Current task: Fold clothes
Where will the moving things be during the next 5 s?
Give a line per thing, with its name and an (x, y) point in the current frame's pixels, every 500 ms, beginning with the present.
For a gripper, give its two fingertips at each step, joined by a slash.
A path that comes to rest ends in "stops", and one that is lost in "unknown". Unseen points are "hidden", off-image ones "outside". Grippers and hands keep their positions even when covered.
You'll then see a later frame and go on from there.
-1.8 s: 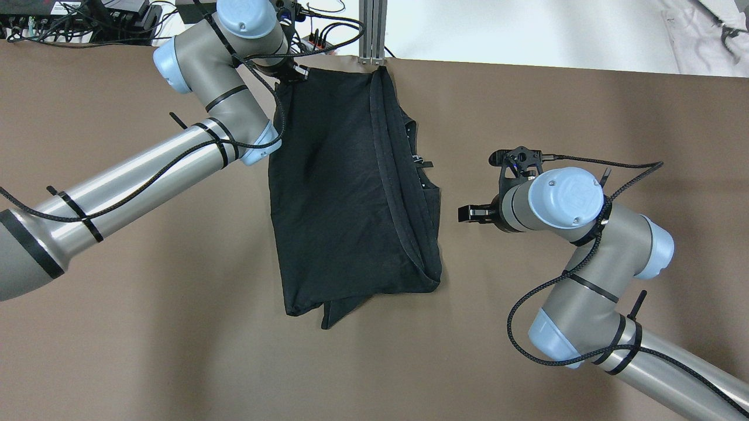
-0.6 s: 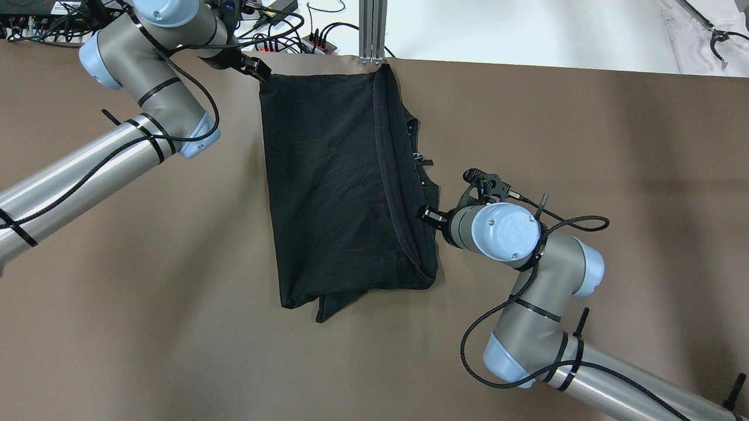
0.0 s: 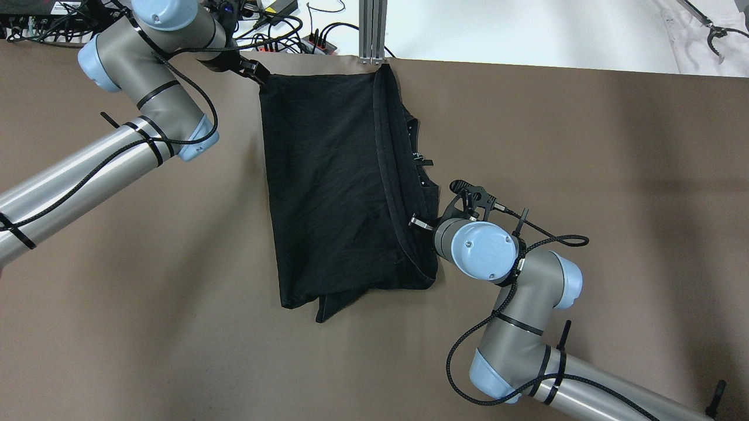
black garment: (346, 188) (346, 188) (346, 188) (346, 188) (346, 188) (346, 188) (346, 189) (348, 207) (350, 215) stops
robot's right gripper: (417, 224)/(440, 236) (417, 229)/(434, 238) (426, 235)/(426, 235) (422, 234)/(432, 238) (415, 231)/(445, 243) (424, 234)/(431, 237) (426, 237)/(426, 237) (421, 273)/(422, 273) (421, 280)/(424, 281) (382, 277)/(422, 280) (380, 314)/(415, 300)

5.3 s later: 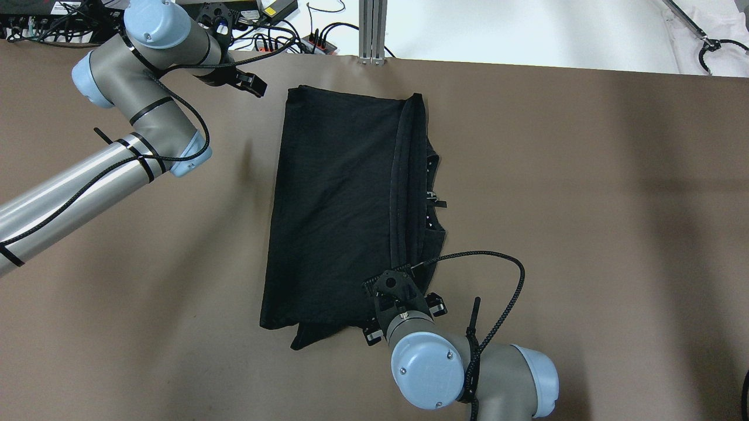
black garment: (350, 215) (350, 215) (350, 216) (353, 220) (355, 225) (357, 230) stops
robot's left gripper: (225, 83)/(260, 94) (225, 83)/(260, 95) (222, 86)/(257, 97) (223, 92)/(258, 104) (221, 97)/(256, 109) (222, 97)/(256, 109) (222, 97)/(257, 109) (222, 97)/(257, 109) (222, 97)/(257, 109) (224, 96)/(259, 107) (233, 94)/(269, 99)
robot's right gripper: (387, 317)/(415, 301) (394, 311)/(405, 305) (398, 305)/(399, 305) (418, 309)/(418, 309) (421, 342)/(427, 340) (392, 307)/(432, 303) (392, 243)/(433, 242) (400, 196)/(437, 190) (416, 193)/(452, 185) (445, 185)/(481, 178) (431, 174)/(471, 178)

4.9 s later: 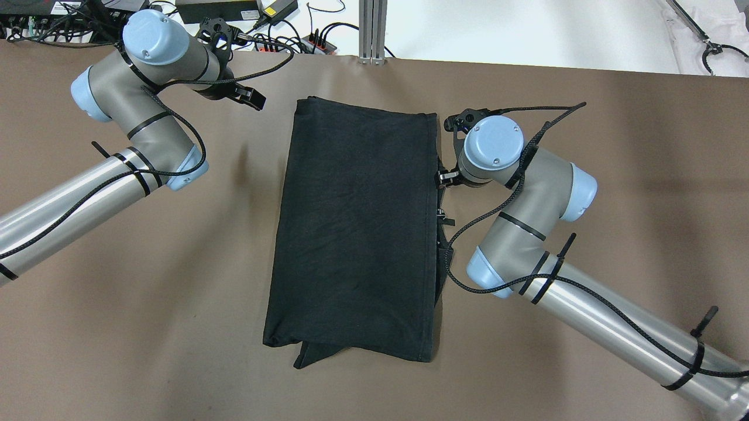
robot's left gripper: (230, 93)/(266, 101) (249, 143)/(286, 134) (250, 238)/(285, 223) (242, 315)/(279, 302) (252, 332)/(287, 321) (266, 330)/(282, 325) (273, 328)/(284, 325) stops
robot's right gripper: (435, 176)/(474, 176) (427, 200)/(466, 216) (410, 233)/(443, 259) (416, 249)/(449, 276) (418, 250)/(451, 277) (418, 250)/(452, 277) (421, 253)/(455, 279) (424, 275)/(456, 298) (420, 287)/(448, 307) (417, 296)/(442, 314) (418, 300)/(434, 311)

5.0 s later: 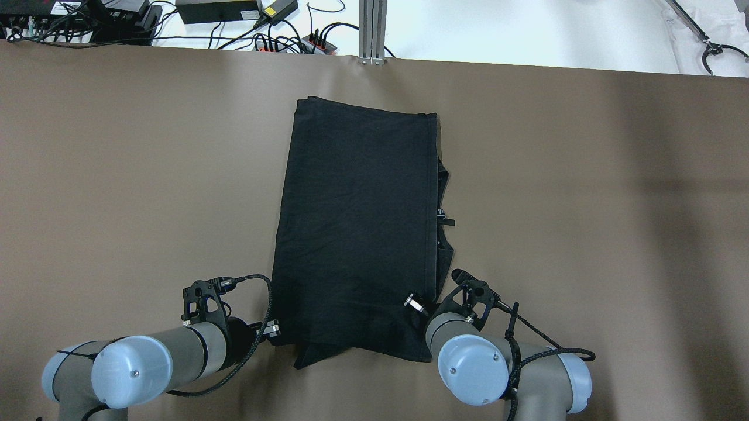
black garment: (357, 230) (357, 230) (359, 232) (362, 235) (369, 248) (374, 203) (377, 200) (380, 193) (383, 187) stops
robot's left gripper: (279, 325)/(279, 325) (280, 325)/(281, 325) (282, 324)/(283, 324) (275, 324)/(276, 324) (273, 294)/(273, 293) (295, 199)/(295, 198) (304, 147)/(305, 147) (302, 142)/(303, 142) (305, 140)/(306, 140) (307, 136)/(318, 134) (300, 133)/(338, 125)
robot's right gripper: (419, 300)/(433, 310) (422, 304)/(427, 308) (421, 302)/(423, 303) (421, 309)/(423, 310) (434, 290)/(436, 291) (453, 218)/(454, 219) (439, 189)/(441, 190) (433, 169)/(434, 170) (439, 163)/(441, 164) (431, 152)/(445, 160) (410, 154)/(439, 176)

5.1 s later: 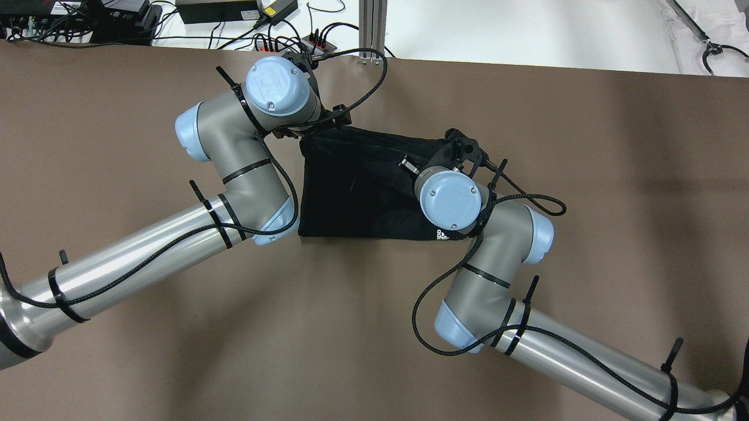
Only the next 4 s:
robot's left gripper: (299, 133)/(338, 125) (298, 134)/(337, 125) (298, 134)/(337, 126) (297, 134)/(336, 126) (296, 134)/(335, 126) (294, 135)/(333, 127) (264, 142)/(303, 135) (127, 126)/(172, 132) outside
robot's right gripper: (409, 165)/(436, 187) (410, 184)/(434, 203) (410, 183)/(425, 195) (427, 163)/(429, 164) (438, 135)/(439, 136) (434, 110)/(454, 123) (455, 126)/(492, 131) (586, 141)/(625, 125) outside

